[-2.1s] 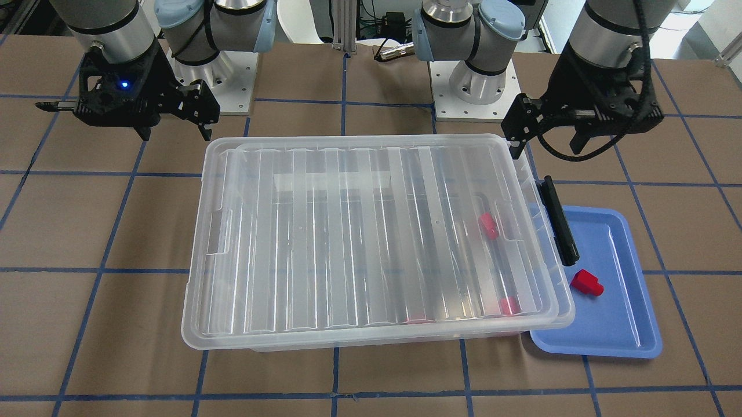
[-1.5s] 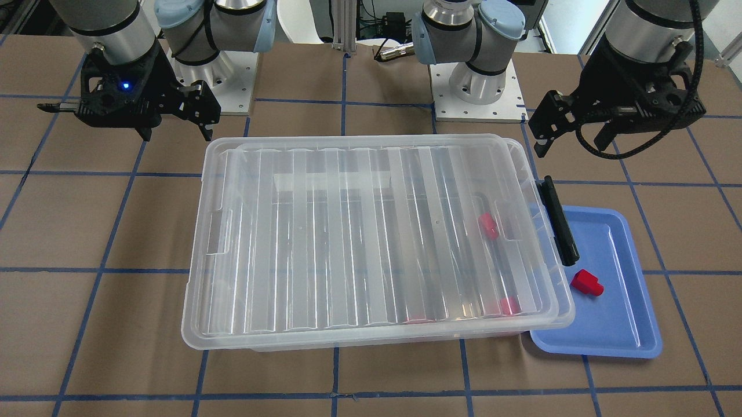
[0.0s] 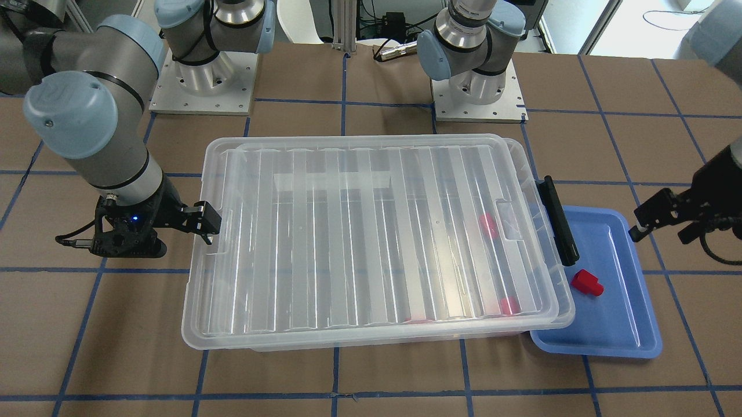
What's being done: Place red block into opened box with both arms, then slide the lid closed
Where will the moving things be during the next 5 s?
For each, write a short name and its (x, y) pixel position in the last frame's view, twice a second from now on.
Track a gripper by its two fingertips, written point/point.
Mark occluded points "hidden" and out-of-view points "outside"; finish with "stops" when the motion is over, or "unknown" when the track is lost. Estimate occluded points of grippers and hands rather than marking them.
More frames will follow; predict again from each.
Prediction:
clear plastic lid: (366, 240) (346, 240) (325, 241) (302, 241) (278, 241) (268, 240) stops
red block: (587, 283) (587, 283) (587, 283) (587, 283) (587, 283) (598, 280) (586, 271) (548, 254) (511, 237) (499, 243) (496, 256)
robot's left gripper: (679, 240)/(633, 238) (673, 277)/(632, 278) (641, 284)/(607, 292) (614, 283)/(585, 296) (611, 278)/(583, 292) (599, 285)/(588, 292) (635, 273)/(623, 279) (609, 225)/(591, 229) (517, 229)/(499, 231) (501, 241)/(484, 242) (498, 244)/(474, 246)
robot's right gripper: (208, 239)/(156, 238) (190, 245)/(139, 243) (163, 247)/(112, 243) (139, 246)/(86, 240) (114, 244)/(61, 239) (103, 242)/(48, 238) (102, 238)/(46, 234) (106, 196)/(47, 193) (106, 144)/(45, 139) (112, 138)/(53, 134) (113, 140)/(54, 136)

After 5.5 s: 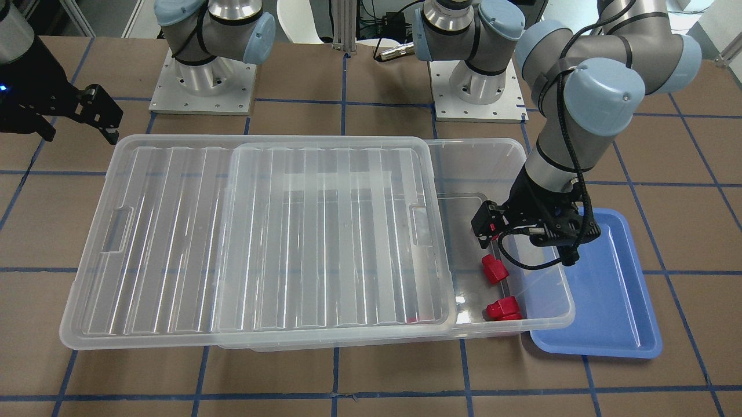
clear plastic lid: (264, 240) (264, 240) (264, 240) (264, 240) (264, 240) (268, 239) (272, 239) (287, 239) (319, 239) (350, 240) (365, 240)
robot's left gripper: (530, 240)/(483, 244) (545, 210)/(491, 213) (531, 195)/(475, 198) (545, 186)/(488, 189) (559, 169)/(503, 174) stops
robot's right gripper: (114, 140)/(54, 136) (116, 137)/(56, 133) (115, 150)/(56, 146) (83, 188)/(25, 183) (71, 206)/(14, 203) (79, 215)/(26, 213) (98, 212)/(47, 211) (118, 212)/(68, 212) (153, 216)/(103, 213) (185, 216)/(136, 212) (198, 215)/(149, 211)

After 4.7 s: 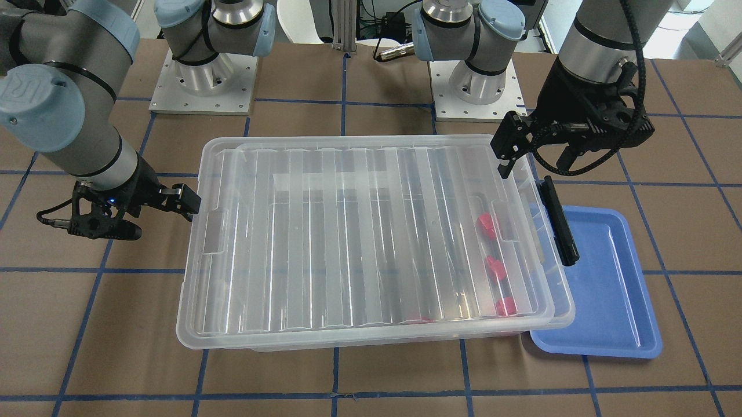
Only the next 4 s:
robot's right gripper: (191, 216)/(141, 211) (200, 215)/(151, 211) (201, 214)/(152, 211) (203, 214)/(153, 211) (198, 215)/(147, 212) (176, 185)/(118, 180) (185, 143)/(127, 136) (197, 140)/(139, 134) (199, 139)/(141, 133)

